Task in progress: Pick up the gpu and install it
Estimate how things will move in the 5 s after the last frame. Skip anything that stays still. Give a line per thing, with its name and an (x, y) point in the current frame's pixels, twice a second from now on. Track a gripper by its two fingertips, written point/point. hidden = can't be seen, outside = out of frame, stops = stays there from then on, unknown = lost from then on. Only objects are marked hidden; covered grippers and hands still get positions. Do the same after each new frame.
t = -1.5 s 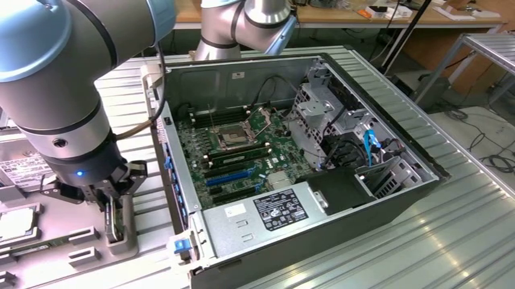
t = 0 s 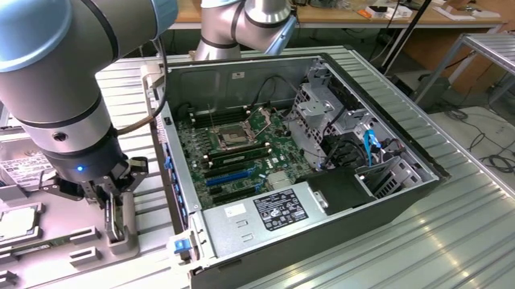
graphics card: (113, 201) (111, 197) (109, 193) (106, 189) (104, 186) (102, 183) (100, 178) (98, 173) (95, 169) (93, 164) (91, 159)
gripper: (155, 199)/(144, 200) (154, 196)/(143, 197) (153, 191)/(141, 192) (152, 185)/(140, 186) (151, 181)/(139, 182) (150, 177)/(138, 178) (150, 174)/(137, 175) (149, 169)/(136, 170) (148, 163)/(135, 164) (147, 158)/(133, 159) (146, 153)/(132, 154)

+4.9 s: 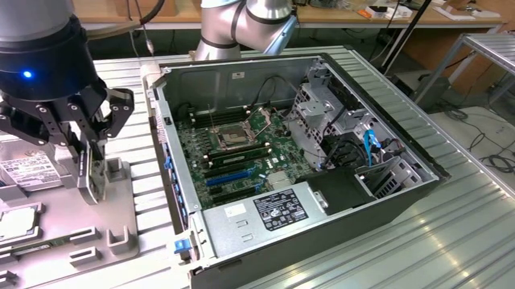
graphics card: (91, 160) (89, 156) (87, 153) (86, 150) (83, 145) (81, 141) (81, 139) (85, 138) (91, 136) (97, 135) (105, 132)
gripper: (146, 154)/(132, 155) (145, 148)/(131, 149) (145, 147)/(130, 148) (144, 144)/(130, 145) (143, 138)/(128, 139) (142, 131)/(126, 131) (141, 128)/(126, 129) (141, 128)/(126, 129) (147, 128)/(132, 128) (153, 127)/(138, 128) (160, 126)/(146, 127)

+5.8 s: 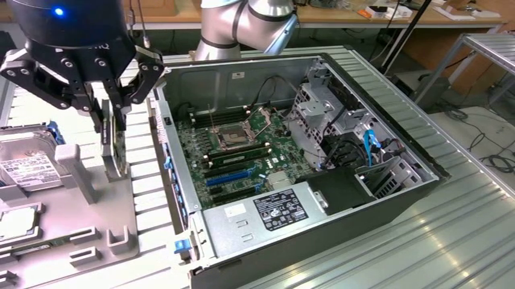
graphics card: (113, 130) (121, 128) (130, 127) (136, 125) (143, 124) (151, 122) (159, 120) (166, 119) (173, 118) (180, 117) (188, 116)
gripper: (172, 125)/(157, 126) (177, 125)/(163, 126) (184, 125)/(170, 125) (191, 124)/(177, 124) (198, 123)/(184, 124) (205, 123)/(191, 123) (212, 122)/(199, 123) (218, 122)/(204, 122) (226, 121)/(213, 122) (231, 121)/(218, 121) (237, 120)/(225, 121)

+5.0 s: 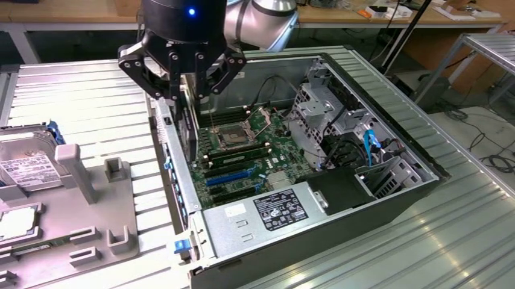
graphics card: (188, 116) (198, 114) (207, 112) (215, 111) (224, 109) (233, 108) (243, 107) (252, 106) (258, 105) stops
gripper: (237, 120)/(225, 121) (245, 120)/(232, 120) (253, 119)/(240, 119) (261, 118)/(249, 119) (270, 118)/(258, 118) (278, 117)/(266, 117) (286, 116)/(275, 117) (294, 116)/(283, 116) (302, 115)/(291, 115) (308, 115)/(297, 115) (308, 115)/(297, 115)

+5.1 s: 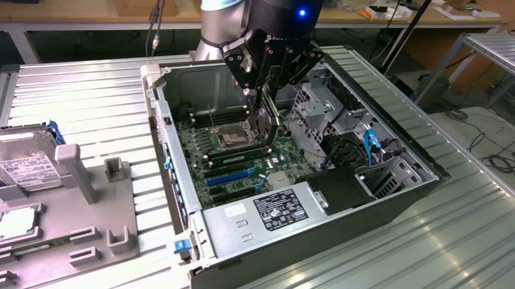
graphics card: (262, 104) (262, 104) (262, 104) (262, 104) (260, 103) (259, 102) (257, 101) (257, 100) (255, 100) stops

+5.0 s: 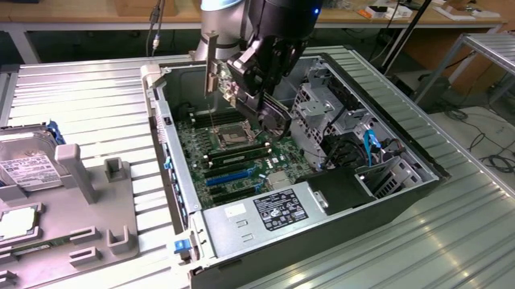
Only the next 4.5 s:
gripper: (303, 112)/(296, 117) (303, 112)/(295, 117) (302, 112)/(295, 117) (302, 112)/(296, 117) (303, 111)/(299, 118) (305, 111)/(302, 118) (307, 111)/(304, 118) (308, 111)/(306, 118) stops

